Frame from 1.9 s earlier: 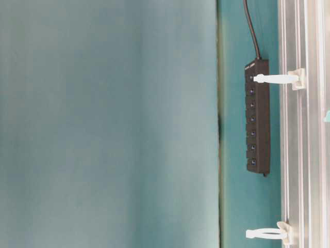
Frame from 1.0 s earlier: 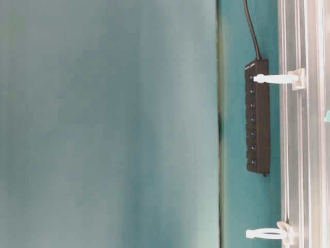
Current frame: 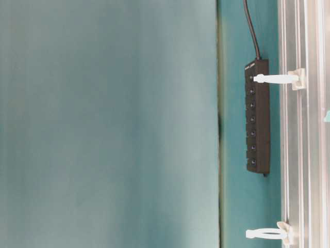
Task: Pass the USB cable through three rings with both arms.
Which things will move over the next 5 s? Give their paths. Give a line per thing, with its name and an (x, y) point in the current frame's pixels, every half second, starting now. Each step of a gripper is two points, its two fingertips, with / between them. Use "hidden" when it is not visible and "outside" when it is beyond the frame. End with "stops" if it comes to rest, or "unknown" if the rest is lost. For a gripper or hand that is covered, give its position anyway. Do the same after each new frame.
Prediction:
right gripper: outside outside outside outside (274, 20)/(273, 23) (287, 22)/(286, 27) (303, 26)/(302, 36) (320, 30)/(318, 45) (329, 31)/(329, 50) (329, 33)/(329, 49) (329, 37)/(329, 51)

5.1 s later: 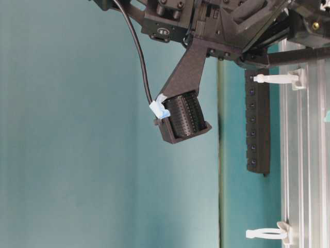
black USB cable: hidden hidden hidden hidden hidden hidden (222, 17) (209, 5) hidden hidden hidden
right gripper: (329, 38)/(329, 52) (329, 45)/(329, 50) (329, 45)/(329, 48) (329, 39)/(329, 42) (312, 24)/(310, 26) (264, 9)/(261, 9) (238, 0)/(233, 0) outside outside outside outside

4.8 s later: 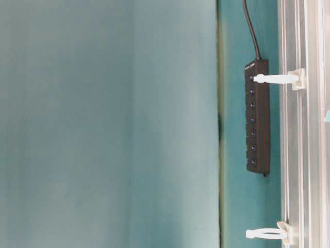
left gripper: outside outside outside outside (96, 221)/(90, 219) (115, 168)/(109, 165) (148, 115)/(142, 112) (206, 62)/(200, 59) (237, 13)/(231, 11) (265, 1)/(256, 0) (279, 0)/(267, 0)

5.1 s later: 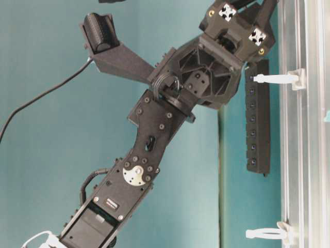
black USB cable: hidden (265, 5) (263, 5) (262, 5) (261, 4) (261, 4) (263, 5) (257, 10) (251, 15) (248, 18) (247, 19)
left gripper: (281, 0)/(268, 0) (291, 0)/(276, 0) (290, 0)/(276, 0) (291, 0)/(278, 0) (291, 0)/(280, 0) (292, 0)/(283, 0) (292, 1)/(284, 1) (282, 7)/(275, 5) (272, 13)/(266, 10) (266, 16)/(261, 13) (265, 17)/(259, 14)

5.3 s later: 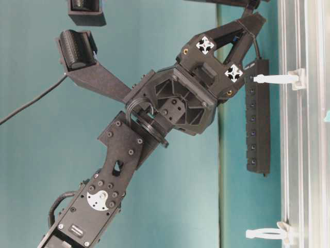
black USB cable: (246, 19) (247, 23) (248, 26) (257, 27) (271, 36) (279, 46) (278, 54) (281, 58) (282, 64) (279, 67) (279, 67)
right gripper: (269, 0)/(257, 4) (268, 3)/(259, 7) (268, 5)/(260, 10) (277, 5)/(271, 10) (288, 17)/(281, 23) (294, 31)/(287, 37) (293, 42)/(286, 48) (297, 50)/(290, 55) (299, 61)/(292, 65) (296, 68)/(290, 71) (297, 68)/(290, 71)
left gripper: (263, 18)/(258, 14) (264, 25)/(253, 25) (263, 34)/(246, 36) (229, 77)/(222, 74) (221, 118)/(210, 116) (219, 147)/(206, 145) (226, 154)/(212, 151) (228, 156)/(213, 152) (239, 151)/(223, 148) (267, 126)/(252, 125) (288, 98)/(275, 99)

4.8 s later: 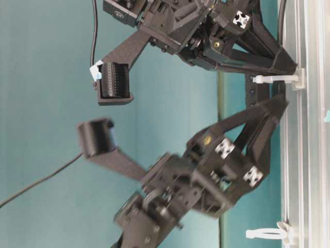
black USB cable: (279, 67) (280, 67) (280, 66) (280, 66) (280, 65) (280, 65) (280, 72) (273, 78) (268, 80) stops
right gripper: (296, 68)/(290, 71) (297, 68)/(290, 71) (298, 68)/(291, 71) (299, 67)/(291, 71) (299, 67)/(292, 71) (299, 66)/(291, 70) (293, 64)/(276, 72) (271, 88)/(241, 92) (263, 118)/(231, 121) (268, 128)/(249, 129) (261, 129)/(255, 132)
left gripper: (286, 99)/(272, 101) (292, 96)/(279, 97) (296, 94)/(284, 94) (295, 93)/(286, 92) (294, 92)/(287, 90) (293, 91)/(287, 89) (289, 114)/(283, 111) (276, 139)/(270, 136) (242, 152)/(236, 149) (241, 153)/(235, 150) (243, 157)/(234, 153)

